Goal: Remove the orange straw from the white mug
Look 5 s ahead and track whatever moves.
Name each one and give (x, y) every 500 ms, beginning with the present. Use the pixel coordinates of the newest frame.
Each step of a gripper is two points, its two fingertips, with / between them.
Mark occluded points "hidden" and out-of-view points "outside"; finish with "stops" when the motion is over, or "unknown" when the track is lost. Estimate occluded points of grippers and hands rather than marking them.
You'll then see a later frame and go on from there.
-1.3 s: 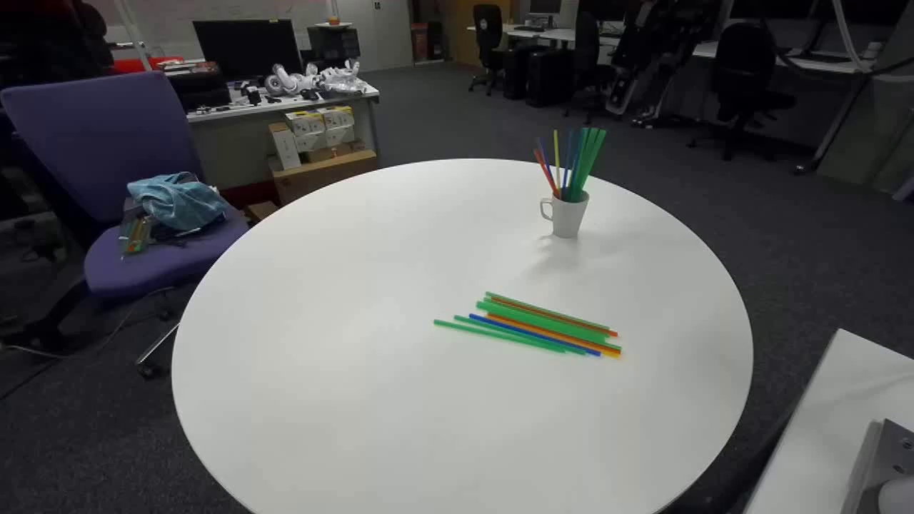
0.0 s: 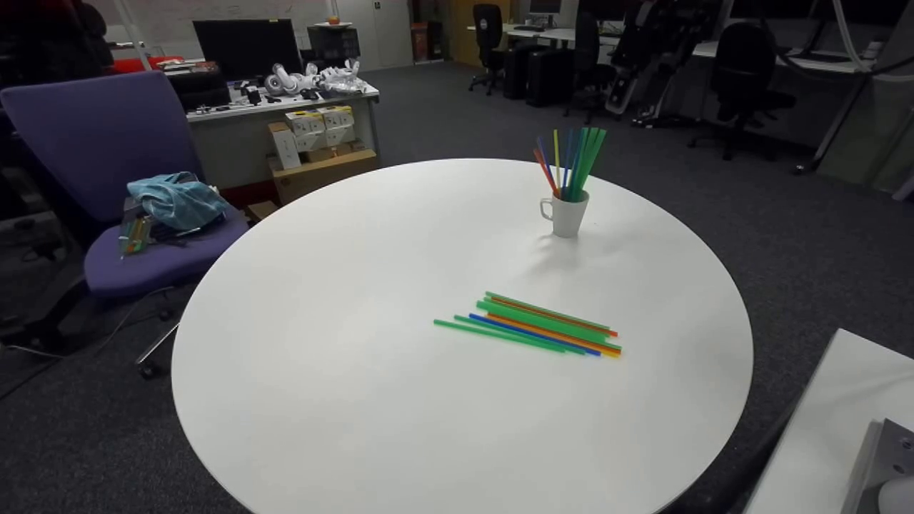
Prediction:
orange straw: (554, 186) (554, 186) (554, 186) (554, 186) (554, 186) (554, 186) (554, 186) (554, 186) (554, 186) (555, 184) (545, 158)
black robot gripper: outside outside outside (508, 136)/(521, 122) (509, 140)/(522, 126) (512, 153)/(526, 138) (520, 160)/(535, 145) (522, 164)/(538, 148) (526, 165)/(540, 152) (536, 153)/(542, 150) (529, 118)/(534, 115)

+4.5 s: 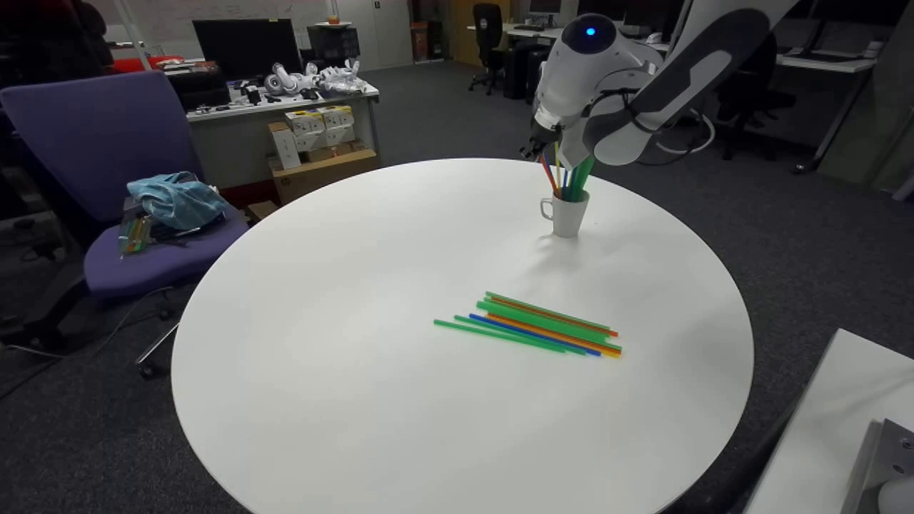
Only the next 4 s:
orange straw: (556, 186) (546, 159) (549, 151) (577, 184) (581, 230) (554, 253) stops
black robot gripper: (537, 156)/(543, 153) (529, 121)/(535, 118) (527, 109)/(534, 106) (540, 147)/(547, 142) (537, 198)/(543, 192) (513, 221)/(519, 215) (498, 228)/(514, 218) (500, 204)/(519, 193) (507, 174)/(526, 163)

